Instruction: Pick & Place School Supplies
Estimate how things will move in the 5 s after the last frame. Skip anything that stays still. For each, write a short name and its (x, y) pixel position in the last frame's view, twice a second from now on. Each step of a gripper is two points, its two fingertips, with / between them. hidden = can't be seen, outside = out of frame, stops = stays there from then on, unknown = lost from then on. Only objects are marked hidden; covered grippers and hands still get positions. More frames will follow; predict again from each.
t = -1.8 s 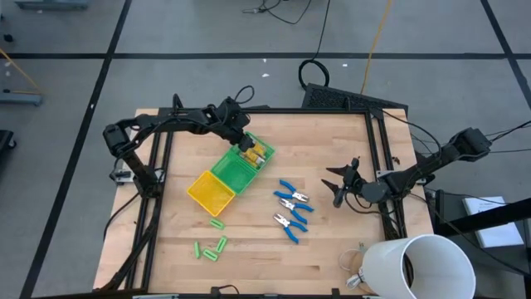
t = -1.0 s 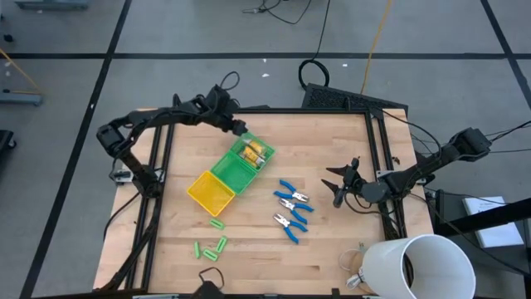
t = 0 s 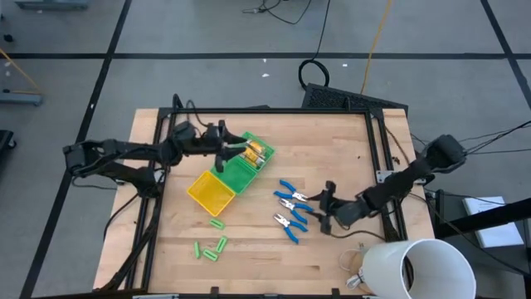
robot's right gripper: (304, 210)/(306, 199) (303, 210)/(306, 200) (305, 217)/(306, 207) (300, 208)/(302, 197) (298, 203)/(301, 193) (299, 201)/(303, 192) (300, 202)/(303, 192) (301, 206)/(304, 196) (300, 201)/(303, 191) stops

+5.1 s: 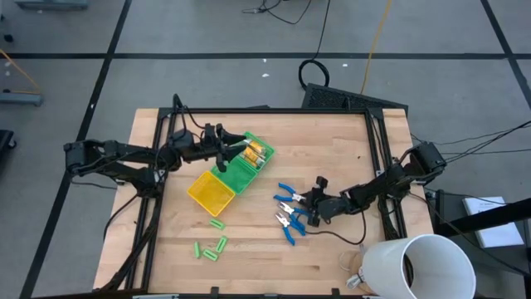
blue-handled pliers: (290, 195) (289, 177) (289, 171) (288, 175) (288, 177) (288, 177) (288, 178) (270, 176) (248, 173) (230, 172) (231, 174)
robot's left gripper: (247, 138)/(248, 146) (248, 143)/(249, 150) (254, 166)/(253, 175) (273, 171)/(273, 181) (281, 175)/(280, 191) (281, 176)/(280, 187) (280, 180)/(280, 184) (275, 173)/(275, 176) (243, 176)/(243, 178) (225, 178)/(225, 180) (225, 181)/(225, 182)
robot's right gripper: (299, 200)/(300, 195) (297, 183)/(299, 178) (299, 177)/(301, 171) (297, 182)/(299, 176) (297, 183)/(300, 177) (297, 183)/(300, 177) (297, 183)/(299, 177) (298, 185)/(301, 176) (303, 190)/(306, 181) stops

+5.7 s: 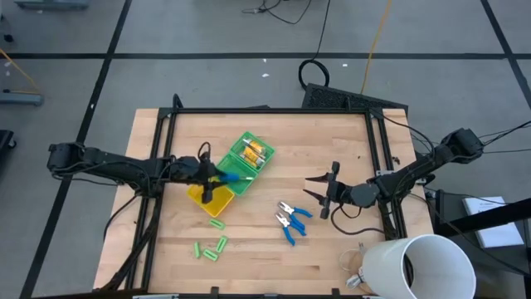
blue-handled pliers: (295, 213) (295, 213) (295, 213) (295, 214) (294, 215) (294, 220) (295, 208) (295, 189) (295, 182) stops
robot's left gripper: (228, 176)/(229, 183) (231, 158)/(234, 168) (235, 147)/(238, 155) (234, 142)/(238, 151) (241, 146)/(248, 160) (244, 146)/(250, 160) (244, 147)/(250, 161) (246, 151)/(250, 161) (259, 161)/(263, 171) (284, 172)/(287, 183) (286, 175)/(288, 184)
robot's right gripper: (303, 188)/(305, 179) (303, 189)/(306, 180) (303, 208)/(305, 199) (306, 217)/(307, 209) (301, 218)/(302, 211) (301, 216)/(301, 213) (298, 202)/(298, 200) (302, 182)/(303, 180) (303, 178)/(304, 176) (305, 176)/(306, 174) (307, 175)/(307, 173)

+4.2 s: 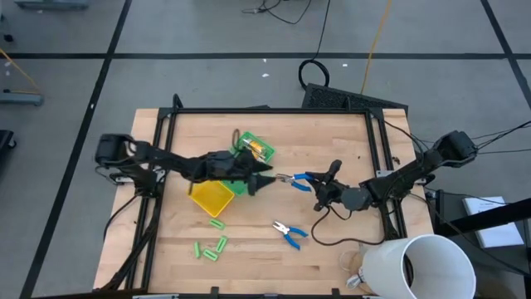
blue-handled pliers: (295, 180) (297, 181) (297, 181) (297, 181) (297, 181) (297, 181) (297, 181) (297, 179) (260, 164) (247, 164) (242, 169)
robot's left gripper: (272, 168)/(276, 179) (286, 174)/(288, 184) (286, 175)/(288, 183) (286, 175)/(288, 183) (286, 175)/(288, 182) (287, 175)/(288, 182) (287, 175)/(288, 179) (287, 173)/(287, 174) (255, 161)/(256, 162) (225, 158)/(225, 159) (231, 167)/(232, 168)

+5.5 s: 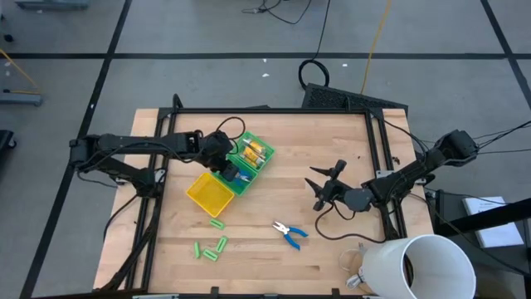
robot's left gripper: (234, 170)/(235, 171) (229, 166)/(233, 168) (226, 164)/(234, 170) (225, 159)/(234, 167) (221, 145)/(229, 153) (234, 144)/(236, 157) (239, 152)/(238, 167) stops
robot's right gripper: (305, 176)/(310, 167) (305, 176)/(310, 167) (305, 176)/(310, 167) (305, 177)/(310, 167) (304, 179)/(308, 170) (300, 200)/(302, 190) (295, 224)/(296, 214) (299, 234)/(299, 224) (302, 238)/(302, 228) (297, 234)/(296, 224) (297, 231)/(297, 227)

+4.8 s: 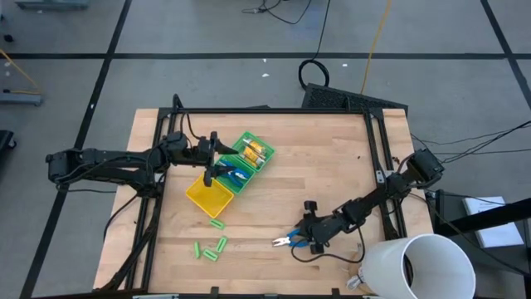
blue-handled pliers: (291, 239) (291, 234) (286, 215) (283, 197) (284, 193) (284, 191) (283, 180) (283, 171) stops
robot's left gripper: (239, 153)/(237, 168) (239, 153)/(237, 168) (239, 155)/(238, 167) (243, 157)/(244, 168) (243, 153)/(245, 164) (243, 154)/(245, 165) (243, 155)/(245, 164) (248, 154)/(252, 162) (271, 160)/(275, 168) (275, 164)/(278, 172) (276, 166)/(277, 168)
robot's right gripper: (297, 232)/(297, 226) (296, 231)/(295, 229) (289, 210)/(289, 208) (292, 185)/(292, 183) (292, 185)/(292, 183) (292, 184)/(292, 182) (291, 172)/(291, 170) (290, 161)/(290, 160) (289, 165)/(290, 164) stops

